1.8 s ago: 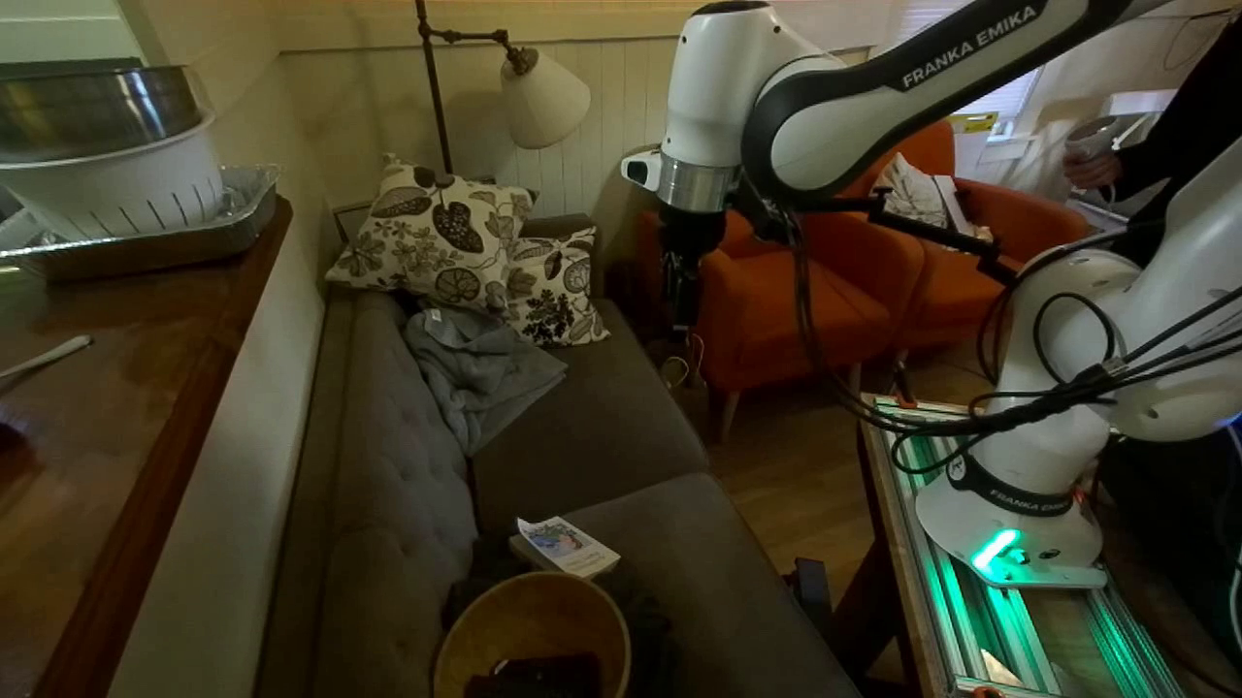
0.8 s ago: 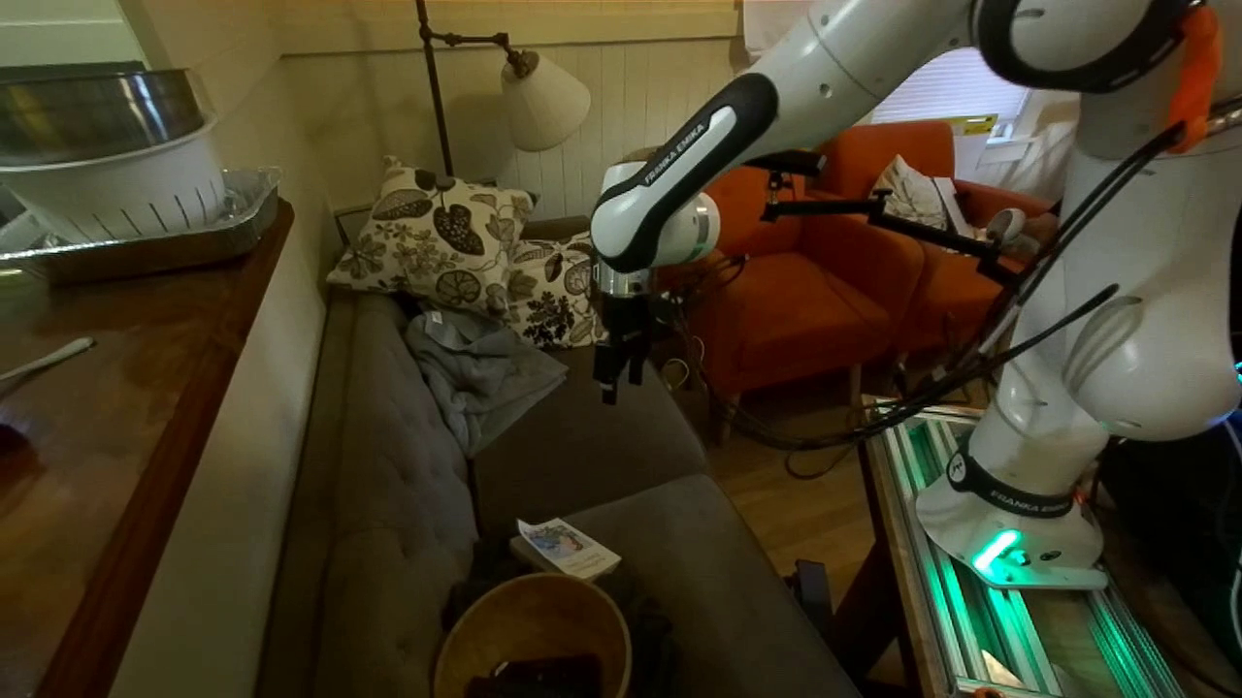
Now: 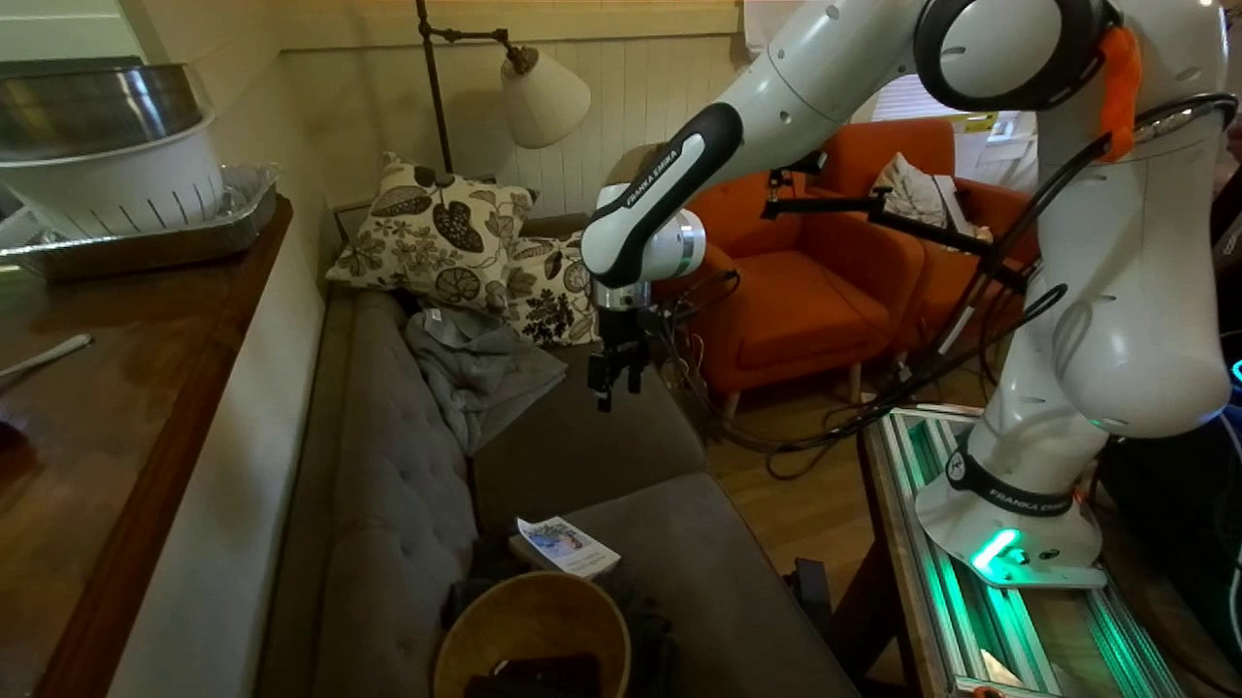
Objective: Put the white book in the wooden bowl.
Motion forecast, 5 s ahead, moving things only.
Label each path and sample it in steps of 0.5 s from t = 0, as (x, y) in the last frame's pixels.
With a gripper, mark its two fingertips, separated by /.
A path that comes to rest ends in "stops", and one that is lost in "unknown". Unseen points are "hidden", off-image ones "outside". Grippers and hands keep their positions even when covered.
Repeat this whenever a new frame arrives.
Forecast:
gripper: (635, 392)/(607, 409) (661, 435)/(635, 442) (669, 449)/(640, 454) (630, 473)/(598, 471) (607, 520)/(571, 516) (597, 543)/(560, 539) (602, 541)/(565, 538) (605, 540)/(569, 540) (596, 542)/(560, 545) (585, 543)/(548, 546) (584, 545)/(547, 547)

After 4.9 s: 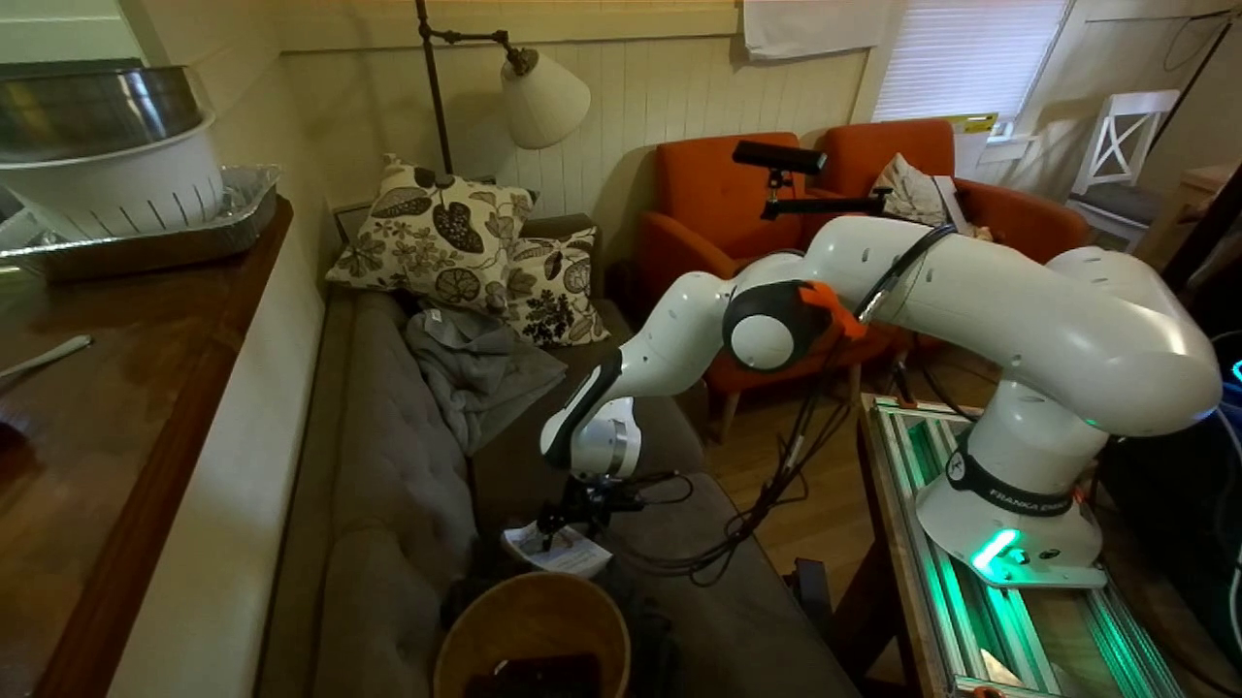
white book: (557, 553) (539, 548) (522, 544) (516, 532) (533, 506) (550, 481) (532, 491) (521, 532) (526, 573) (532, 613) (538, 653)
gripper: (587, 544)/(550, 547) (563, 541)/(526, 541) (527, 526)/(509, 526) (534, 509)/(526, 510) (554, 475)/(548, 475) (564, 456)/(561, 459) (546, 463)/(547, 464) (537, 502)/(536, 502) (528, 577)/(524, 578) (530, 613)/(524, 615) (542, 581)/(519, 592)

